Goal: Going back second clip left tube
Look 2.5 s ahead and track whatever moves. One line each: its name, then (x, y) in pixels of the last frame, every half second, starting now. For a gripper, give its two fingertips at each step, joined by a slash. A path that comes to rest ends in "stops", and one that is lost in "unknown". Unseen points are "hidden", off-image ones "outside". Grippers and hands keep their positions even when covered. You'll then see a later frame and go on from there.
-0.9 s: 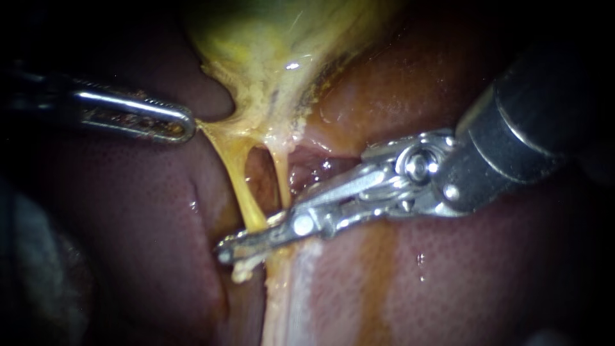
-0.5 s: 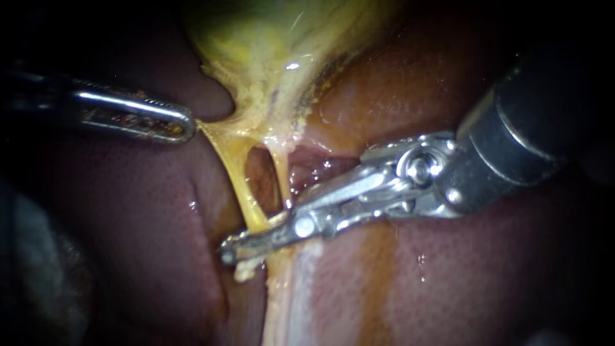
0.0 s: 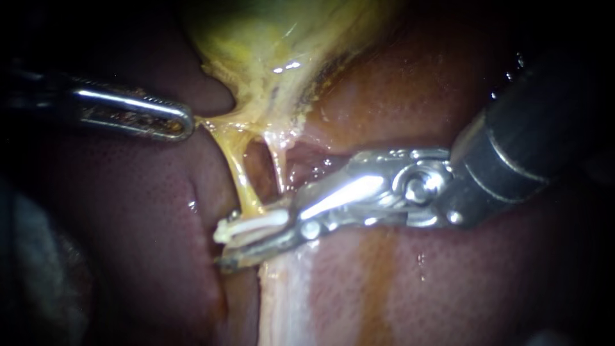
white surgical clip: (252, 225) (252, 223) (251, 222) (253, 224) (264, 231) (267, 235)
white surgical clip: (254, 240) (255, 237) (255, 236) (257, 238) (267, 246) (270, 249)
left gripper: (193, 120)/(190, 129) (194, 123)/(191, 131) (194, 123)/(191, 132) (201, 124)/(198, 133) (232, 131)/(229, 140) (247, 135)/(243, 144)
right gripper: (227, 220)/(219, 263) (252, 190)/(242, 250) (313, 184)/(308, 251) (370, 158)/(368, 229) (376, 154)/(375, 224) (376, 155)/(375, 226)

